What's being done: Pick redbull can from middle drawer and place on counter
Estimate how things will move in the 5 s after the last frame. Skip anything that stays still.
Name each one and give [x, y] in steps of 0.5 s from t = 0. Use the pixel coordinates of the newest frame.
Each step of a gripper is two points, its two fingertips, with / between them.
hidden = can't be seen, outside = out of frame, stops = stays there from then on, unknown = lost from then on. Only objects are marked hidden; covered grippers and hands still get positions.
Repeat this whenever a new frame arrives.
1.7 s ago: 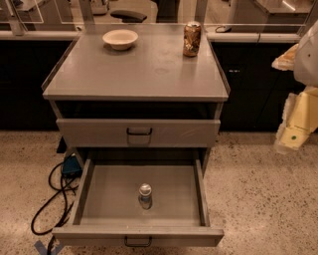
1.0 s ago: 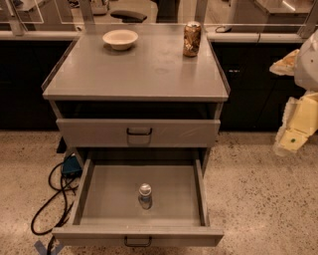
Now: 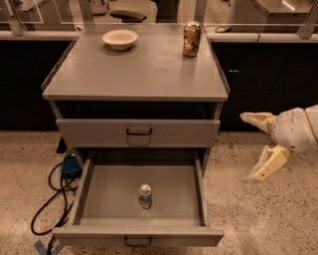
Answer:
robot gripper: [241, 116]/[250, 179] [232, 123]/[243, 185] [223, 130]/[235, 190] [208, 145]/[214, 198] [201, 150]/[203, 201] [195, 154]/[195, 204] [182, 163]/[179, 214] [173, 164]/[175, 214] [167, 165]/[170, 216] [166, 168]/[165, 217] [164, 170]/[160, 217]

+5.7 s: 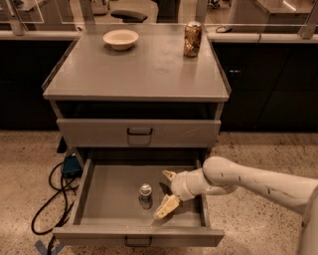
silver Red Bull can: [146, 196] [146, 196] [146, 196] [145, 196] [145, 196] [144, 197] [142, 200] [142, 199] [145, 195] [150, 186] [150, 172]
robot gripper: [162, 172]/[156, 217] [161, 174]/[152, 218] [161, 176]/[151, 218] [158, 177]/[144, 220] [148, 181]/[134, 222] [146, 183]/[133, 219] [140, 190]/[133, 211] [140, 191]/[135, 208] [143, 186]/[139, 202] [148, 177]/[143, 193] [147, 161]/[142, 178]

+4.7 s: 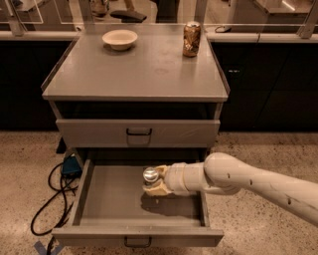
silver Red Bull can: [151, 182] [147, 166] [138, 147] [138, 135] [139, 124] [144, 95] [153, 70] [151, 70] [149, 70] [148, 69] [147, 67]
robot gripper: [149, 172]/[144, 189] [144, 154]/[139, 172] [136, 134]/[130, 155] [137, 122]/[130, 143] [138, 110]/[131, 131] [143, 79]/[136, 102] [152, 53]/[144, 77] [149, 54]/[142, 77] [147, 55]/[142, 76] [144, 57]/[142, 75] [143, 55]/[142, 72]

